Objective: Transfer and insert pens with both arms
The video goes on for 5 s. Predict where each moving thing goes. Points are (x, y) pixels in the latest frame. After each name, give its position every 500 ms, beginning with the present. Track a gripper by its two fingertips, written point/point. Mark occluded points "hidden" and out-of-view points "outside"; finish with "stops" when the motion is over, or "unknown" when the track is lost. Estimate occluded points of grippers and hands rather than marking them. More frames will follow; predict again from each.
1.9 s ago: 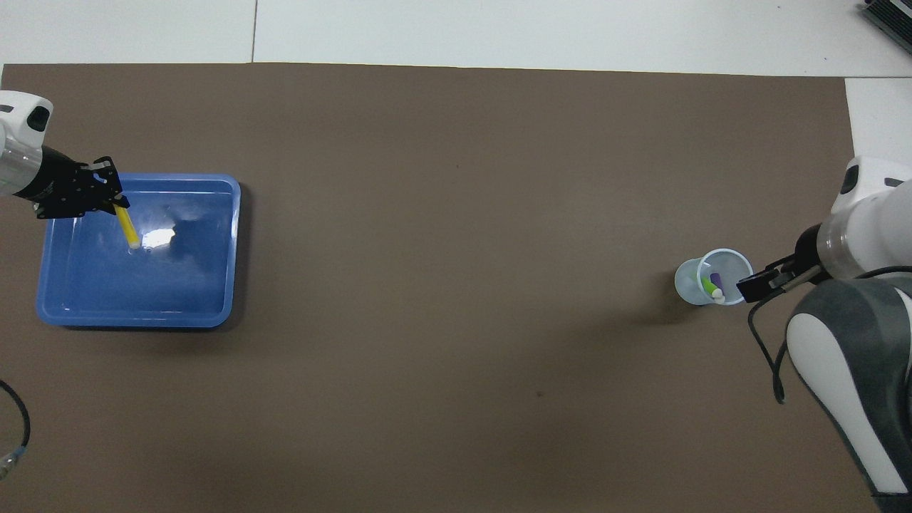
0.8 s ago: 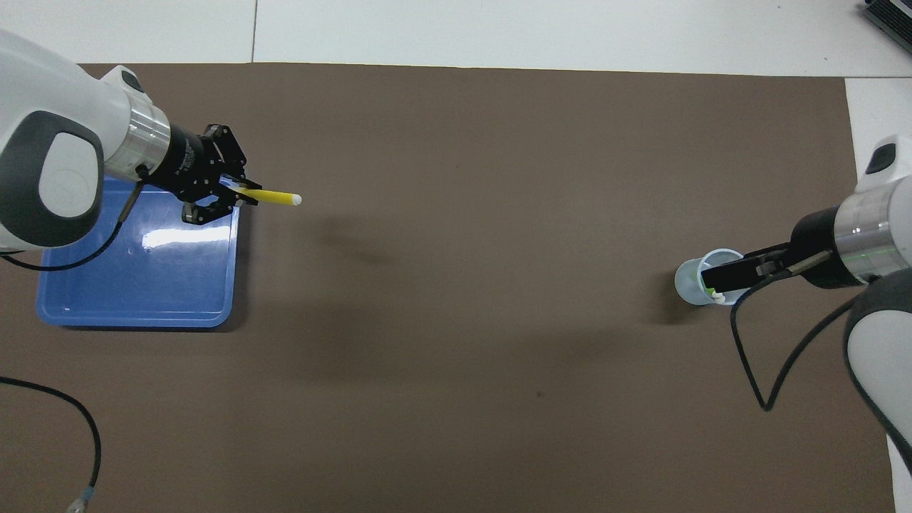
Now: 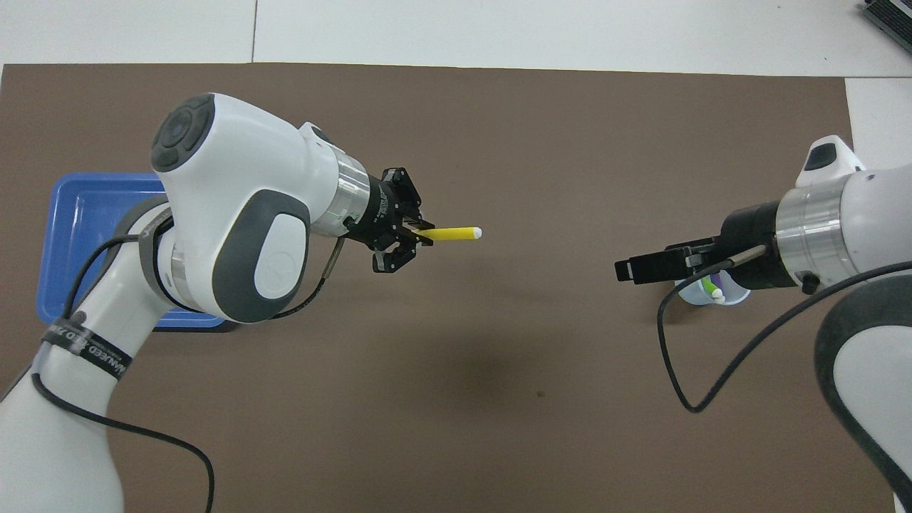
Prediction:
yellow pen: (445, 234) (488, 248) (530, 267) (538, 267) (543, 266) (545, 270) stops
robot's left gripper: (427, 227)/(425, 238) (470, 242)/(469, 254) (508, 260)/(507, 272) (514, 260)/(514, 271) (518, 259)/(518, 271) (526, 267)/(526, 279) (531, 271)/(531, 283) (532, 269)/(531, 281) (532, 269)/(531, 282) (532, 268)/(531, 282) (524, 236)/(522, 304)
robot's right gripper: (675, 259)/(622, 271) (643, 256)/(592, 267) (618, 255)/(566, 266) (609, 260)/(558, 272) (600, 265)/(554, 275) (590, 267)/(557, 274) (572, 269)/(554, 273) (572, 269)/(553, 274) (566, 270)/(554, 274) (566, 270)/(554, 274) (577, 265)/(565, 269)

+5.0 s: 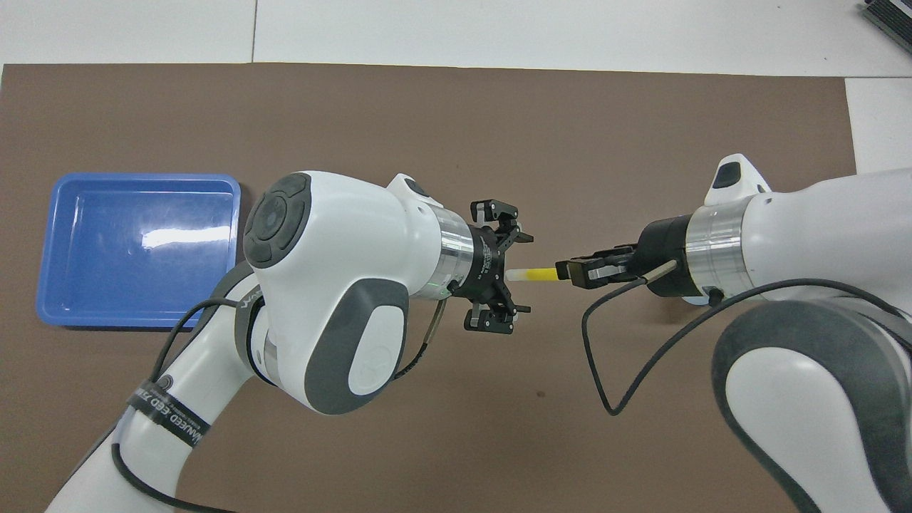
yellow pen: (543, 274) (600, 259) (662, 250) (710, 247) (741, 257) (745, 269) (742, 276) (733, 273) stops
robot's left gripper: (526, 240)/(524, 302) (466, 201)/(461, 269) (313, 173)/(296, 237) (228, 179)/(194, 235) (160, 176)/(126, 233) (134, 172)/(90, 220) (109, 195)/(47, 223) (106, 232)/(31, 249) (119, 259)/(43, 273) (133, 249)/(61, 257) (126, 247)/(54, 255)
robot's right gripper: (574, 266)/(562, 270) (629, 251)/(616, 256) (691, 241)/(677, 246) (742, 237)/(727, 243) (774, 244)/(759, 252) (775, 258)/(761, 265) (764, 259)/(751, 266) (753, 257)/(740, 264) (751, 257)/(739, 264) (766, 248)/(728, 271) (780, 239)/(728, 269)

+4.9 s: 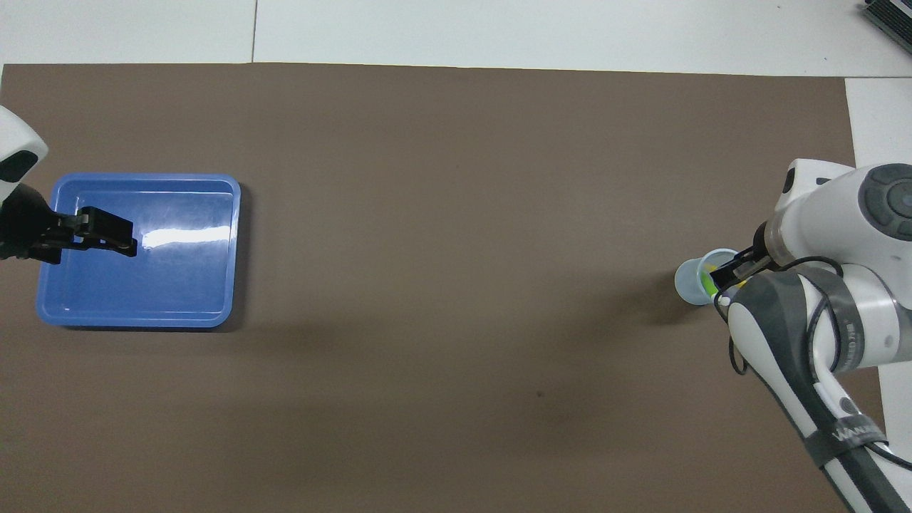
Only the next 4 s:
robot's right gripper: (777, 241)/(725, 271) (799, 230)/(742, 261) (819, 214)/(757, 243) (849, 195)/(782, 221) (876, 187)/(803, 211) (886, 197)/(811, 211) (880, 203)/(803, 203) stops

